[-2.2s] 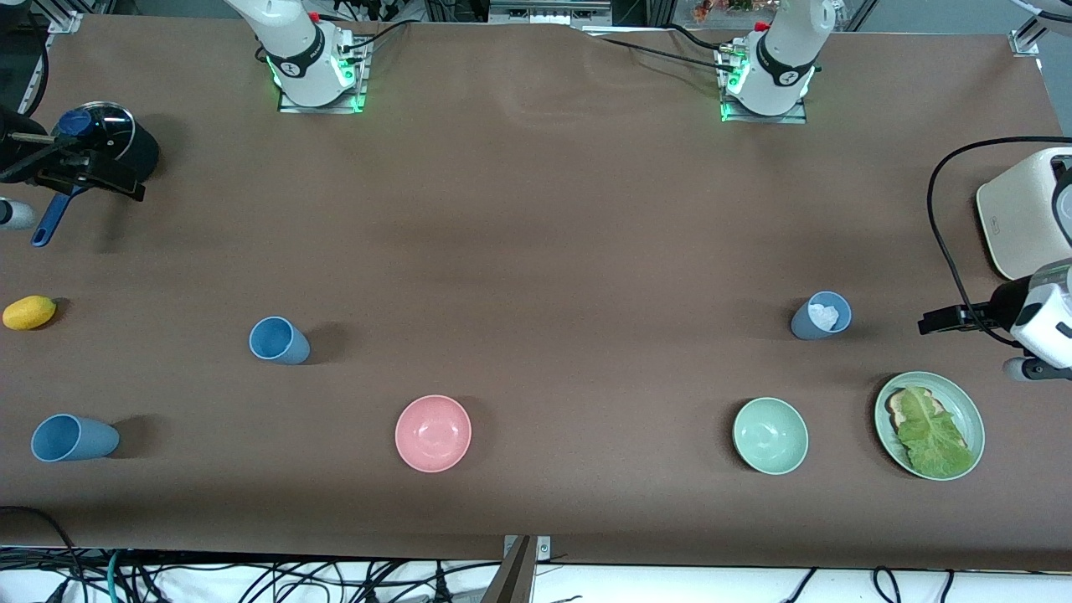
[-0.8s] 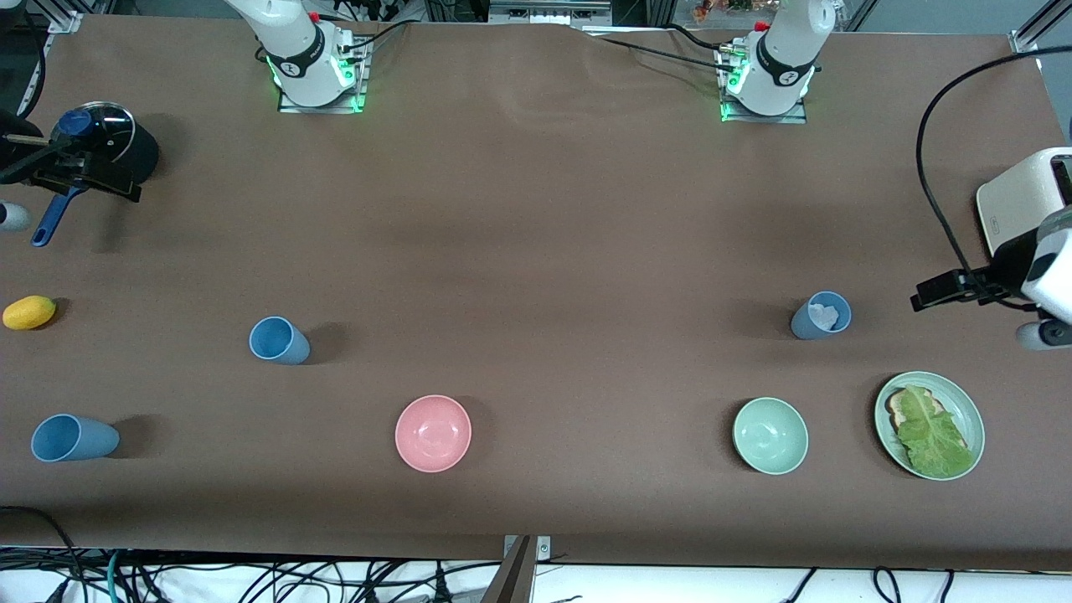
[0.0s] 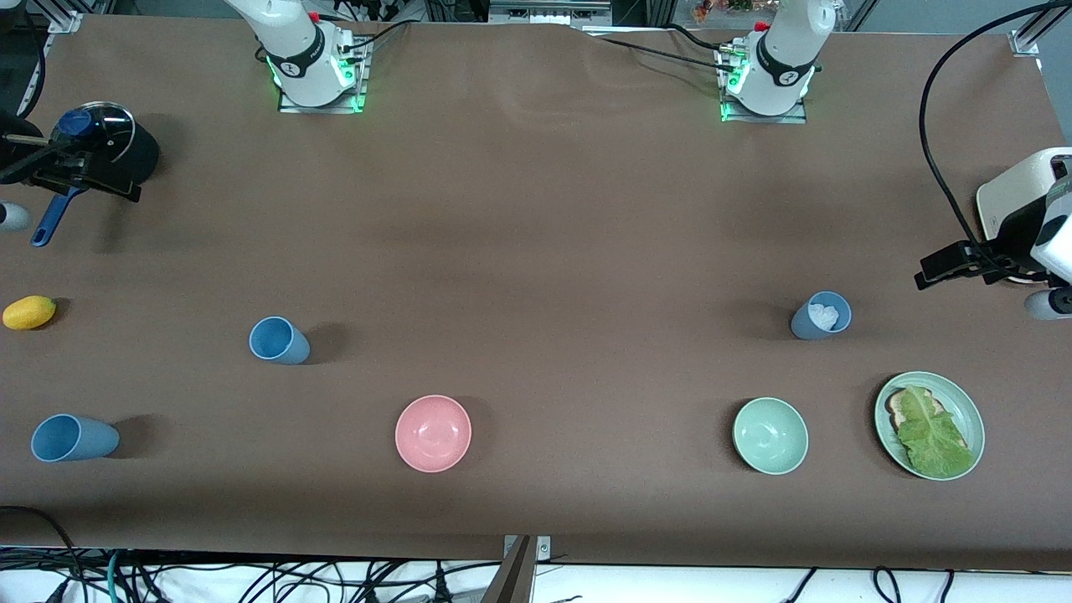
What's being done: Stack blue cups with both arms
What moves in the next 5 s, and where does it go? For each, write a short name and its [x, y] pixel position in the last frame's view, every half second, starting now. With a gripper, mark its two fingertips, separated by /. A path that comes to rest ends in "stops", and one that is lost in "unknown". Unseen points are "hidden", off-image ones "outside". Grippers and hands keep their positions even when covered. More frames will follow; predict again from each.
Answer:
robot's left gripper: [920, 282]/[982, 277] [927, 280]/[989, 275] [922, 280]/[985, 275] [922, 279]/[984, 275] [920, 279]/[983, 274] [919, 277]/[981, 272] [912, 279]/[973, 275] [907, 284]/[966, 279] [884, 311]/[936, 304] [854, 330]/[901, 322] [837, 322]/[882, 316]

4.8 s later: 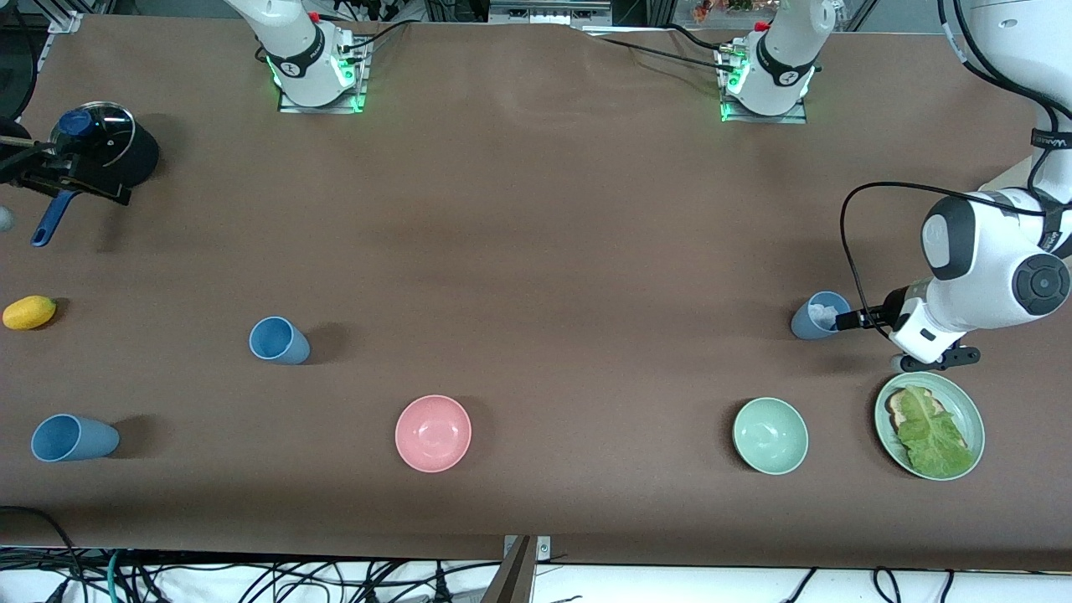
blue cup with crumpled white paper: [821, 317] [822, 319] [823, 321] [824, 323] [811, 329] [738, 324] [604, 291] [565, 290] stops
robot's left gripper: [839, 324]/[885, 317] [833, 319]/[875, 313] [841, 317]/[853, 315] [847, 319]/[847, 319] [850, 325]/[851, 325] [760, 318]/[761, 318] [613, 286]/[613, 286] [585, 284]/[586, 284] [575, 292]/[601, 286] [570, 308]/[615, 296] [693, 337]/[740, 322]
robot's right gripper: [61, 192]/[125, 199] [60, 192]/[125, 199] [60, 192]/[124, 199] [60, 192]/[123, 199] [58, 191]/[122, 199] [58, 191]/[121, 199] [56, 191]/[120, 199] [57, 195]/[120, 203] [91, 224]/[149, 231] [123, 268]/[179, 269] [185, 320]/[235, 316]

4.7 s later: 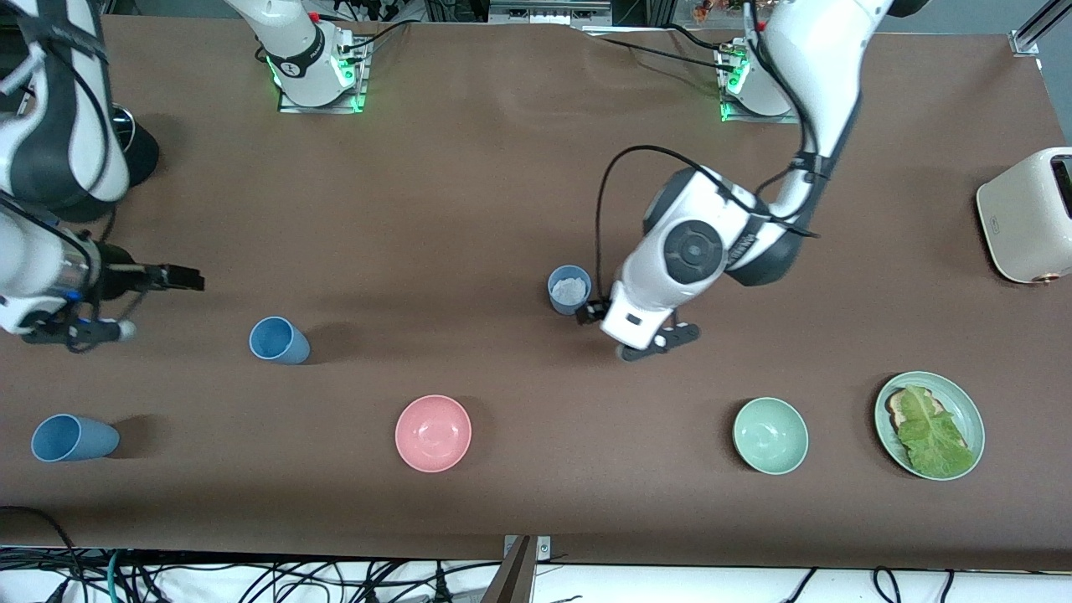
empty blue cup: [280, 340] [280, 340] [280, 340] [280, 340] [281, 341] [311, 331] [402, 303] [520, 269] [559, 270] [567, 273] [568, 274]
robot's left gripper: [593, 318]/[638, 304] [751, 340]/[800, 325] [858, 341]/[910, 328] [891, 324]/[945, 315] [898, 323]/[953, 313] [937, 322]/[997, 310] [921, 277]/[988, 268] [918, 248]/[982, 239] [924, 239]/[989, 234] stops
robot's right gripper: [150, 289]/[203, 288] [190, 330]/[240, 322] [211, 349]/[258, 341] [232, 351]/[272, 344] [256, 348]/[260, 347] [272, 337]/[275, 337] [383, 302]/[385, 302] [504, 259]/[506, 260] [541, 266]/[544, 268] stops

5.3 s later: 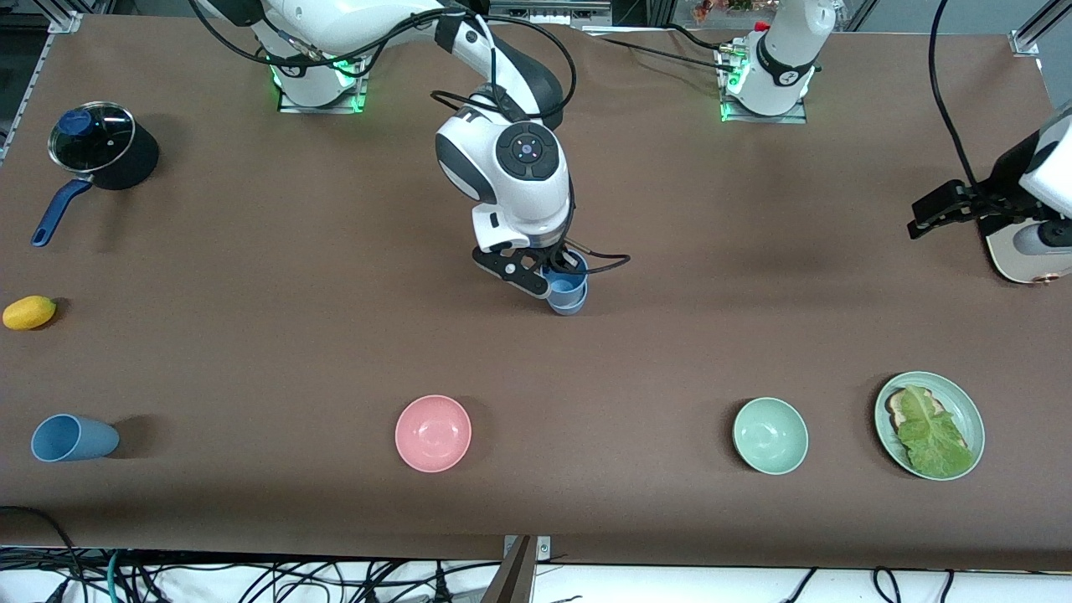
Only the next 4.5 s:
robot's right gripper: [544, 269]/[546, 270] [537, 266]/[553, 275] [461, 289]/[497, 307] [291, 312]/[346, 328] [142, 284]/[202, 296] [95, 177]/[159, 186] [92, 166]/[157, 174] [97, 168]/[163, 175] stops

